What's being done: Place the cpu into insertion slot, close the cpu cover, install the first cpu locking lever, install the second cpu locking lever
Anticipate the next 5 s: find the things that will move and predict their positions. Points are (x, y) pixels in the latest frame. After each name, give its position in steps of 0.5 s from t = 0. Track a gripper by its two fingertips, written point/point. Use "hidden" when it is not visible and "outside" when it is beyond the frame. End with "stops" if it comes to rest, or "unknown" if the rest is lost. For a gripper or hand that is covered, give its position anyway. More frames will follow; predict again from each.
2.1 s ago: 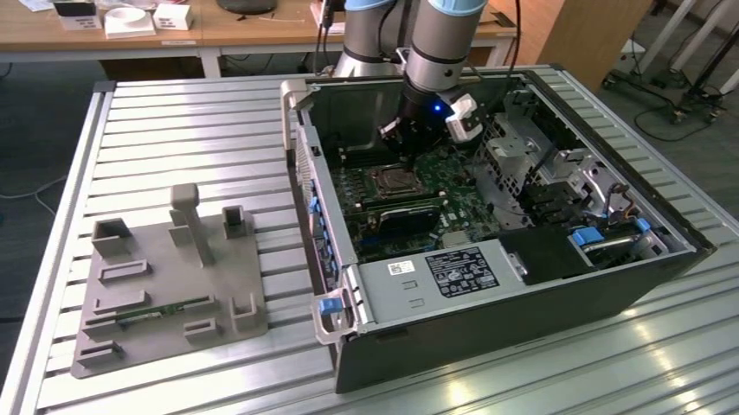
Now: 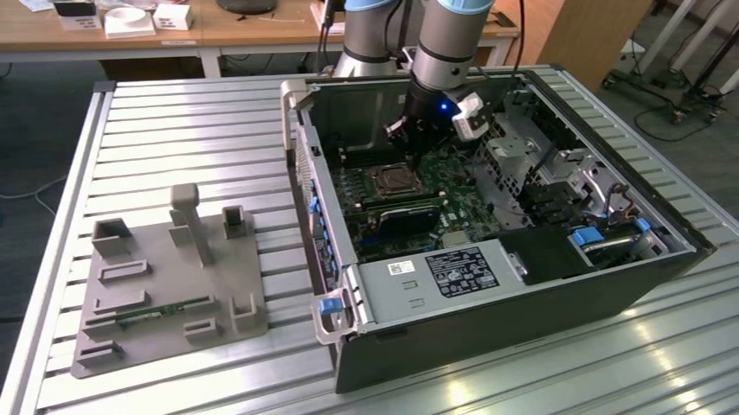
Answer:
gripper: (413, 166)/(412, 166) (414, 161)/(414, 161) (415, 162)/(415, 162) (417, 166)/(417, 166) (419, 169)/(419, 169) (420, 169)/(419, 169) (420, 169)/(420, 169) (422, 172)/(422, 172) (424, 175)/(424, 175) stops

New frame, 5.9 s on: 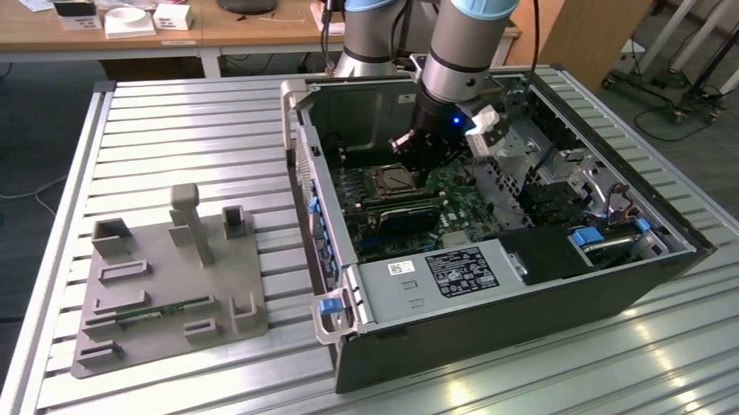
gripper: (419, 182)/(419, 182) (418, 182)/(418, 182) (417, 182)/(417, 182) (416, 182)/(416, 182) (414, 181)/(414, 181) (411, 181)/(410, 181) (407, 182)/(406, 182) stops

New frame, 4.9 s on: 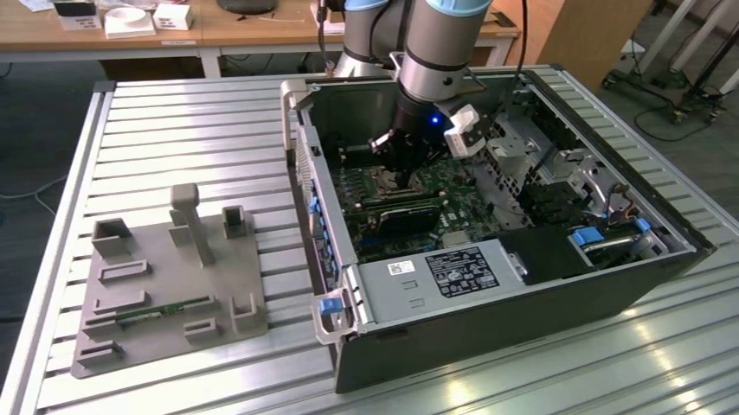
gripper: (402, 183)/(401, 183) (401, 183)/(401, 183) (401, 182)/(401, 182) (398, 183)/(398, 183) (393, 184)/(393, 184) (391, 187)/(391, 187) (389, 189)/(389, 189) (388, 190)/(387, 190) stops

